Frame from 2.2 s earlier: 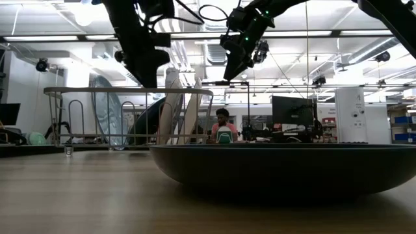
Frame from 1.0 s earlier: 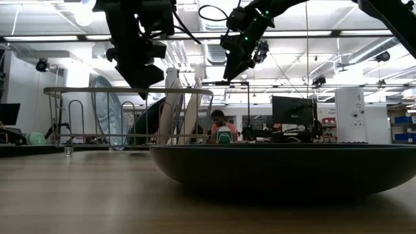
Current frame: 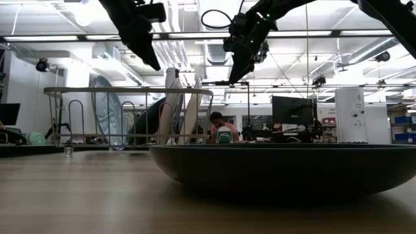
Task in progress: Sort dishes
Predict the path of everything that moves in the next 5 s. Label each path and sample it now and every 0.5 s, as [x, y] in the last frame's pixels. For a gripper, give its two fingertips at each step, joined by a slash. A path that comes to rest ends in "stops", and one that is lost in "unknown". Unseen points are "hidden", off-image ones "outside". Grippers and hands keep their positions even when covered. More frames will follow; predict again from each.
robot's left gripper: [158, 69]/[159, 69] [155, 95]/[157, 98] [154, 98]/[158, 103] [154, 100]/[159, 106] [149, 95]/[152, 99] [156, 96]/[157, 99] [156, 83]/[159, 84] [156, 98]/[159, 100] [154, 100]/[159, 104] [146, 91]/[152, 97] [155, 55]/[157, 59]
robot's right gripper: [229, 82]/[231, 84] [230, 81]/[231, 84] [230, 81]/[231, 84] [230, 81]/[231, 84] [231, 83]/[232, 85] [235, 86]/[236, 88] [237, 78]/[236, 82] [237, 80]/[237, 84] [236, 82]/[236, 85] [236, 82]/[236, 85] [223, 73]/[224, 76]

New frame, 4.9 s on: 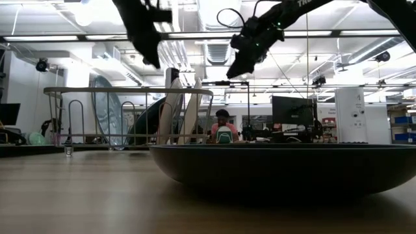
dark green plate: [146, 121] [146, 121] [146, 121] [146, 121] [146, 120] [146, 121] [146, 121] [147, 118] [148, 114] stops
robot's left gripper: [156, 65]/[158, 69] [156, 61]/[156, 61] [167, 89]/[167, 89] [168, 108]/[168, 108] [162, 108]/[162, 108] [159, 91]/[159, 91] [169, 98]/[169, 98] [166, 111]/[166, 111] [163, 97]/[163, 97] [163, 82]/[163, 82] [164, 64]/[164, 64]
robot's right gripper: [226, 76]/[227, 79] [217, 58]/[217, 58] [220, 62]/[220, 62] [220, 63]/[220, 64] [220, 64]/[220, 64] [221, 68]/[221, 68] [218, 67]/[218, 68] [218, 68]/[218, 68] [217, 68]/[217, 68] [215, 67]/[215, 67] [196, 63]/[196, 63]

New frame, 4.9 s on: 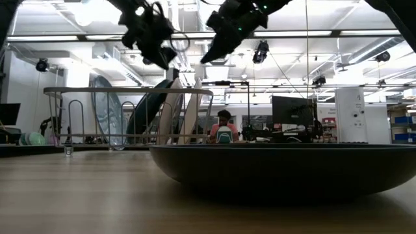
dark green plate: [148, 112] [148, 112] [147, 112] [144, 109] [139, 100] [148, 112] [148, 112] [148, 112] [147, 112] stops
robot's left gripper: [166, 70]/[166, 70] [157, 34]/[157, 34] [153, 10]/[153, 10] [154, 15]/[154, 15] [157, 20]/[157, 20] [157, 19]/[157, 19] [150, 33]/[150, 33] [146, 32]/[146, 32] [140, 20]/[140, 20] [140, 26]/[140, 26] [143, 24]/[143, 24]
robot's right gripper: [201, 62]/[201, 62] [177, 62]/[177, 62] [173, 87]/[173, 87] [157, 85]/[157, 85] [148, 67]/[148, 67] [159, 62]/[159, 62] [166, 73]/[166, 73] [168, 80]/[162, 73] [165, 90]/[153, 76] [159, 90]/[151, 79] [153, 82]/[153, 81]

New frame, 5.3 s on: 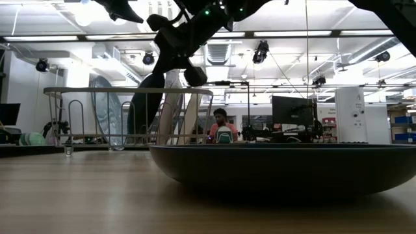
dark green plate: [145, 109] [146, 119] stops
robot's left gripper: [144, 22]/[144, 22] [144, 22]/[144, 22] [143, 27]/[143, 27] [148, 65]/[148, 65] [151, 85]/[151, 85] [151, 91]/[151, 90] [152, 100]/[155, 99] [158, 107]/[162, 108] [145, 103]/[149, 105] [142, 105]/[144, 107] [147, 106]/[149, 108]
robot's right gripper: [154, 74]/[154, 74] [155, 83]/[155, 83] [157, 85]/[152, 76] [164, 86]/[159, 74] [200, 72]/[199, 69] [214, 82]/[212, 79] [231, 92]/[230, 90] [235, 94]/[233, 91] [236, 94]/[234, 91] [235, 94]/[233, 91] [235, 99]/[233, 95]

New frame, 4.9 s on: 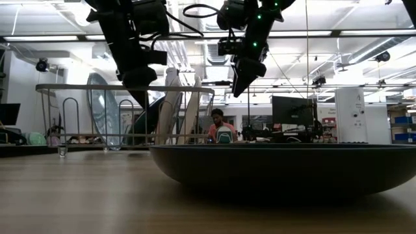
robot's left gripper: [145, 106]/[147, 109] [141, 97]/[143, 101] [140, 79]/[142, 81] [144, 69]/[145, 70] [146, 87]/[147, 87] [144, 109]/[144, 109] [143, 119]/[143, 118] [140, 115]/[140, 115] [152, 83]/[152, 82] [147, 82]/[146, 81] [154, 50]/[154, 50]
robot's right gripper: [235, 96]/[233, 93] [228, 97]/[227, 93] [201, 65]/[201, 60] [159, 57]/[159, 52] [148, 90]/[148, 84] [158, 103]/[156, 97] [158, 110]/[154, 102] [157, 99]/[156, 93] [194, 70]/[195, 71] [224, 71]/[223, 74] [259, 91]/[253, 98]

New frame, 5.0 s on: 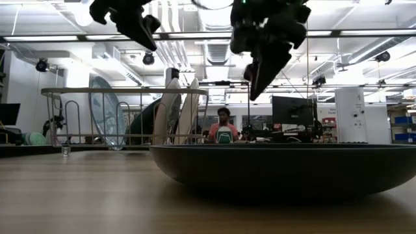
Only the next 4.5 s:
dark gray plate: [288, 170] [288, 170] [288, 170] [276, 142] [223, 106] [213, 0] hidden [150, 0] [129, 57] [129, 101]
robot's left gripper: [154, 50]/[154, 50] [154, 36]/[154, 36] [153, 38]/[153, 38] [151, 33]/[151, 33] [139, 7]/[139, 7] outside [124, 8]/[124, 8] outside outside outside
robot's right gripper: [259, 91]/[253, 98] [247, 113]/[239, 122] [247, 151]/[238, 159] [235, 162]/[234, 163] [208, 77]/[208, 77] outside outside outside [140, 18]/[140, 18] [127, 66]/[127, 66]

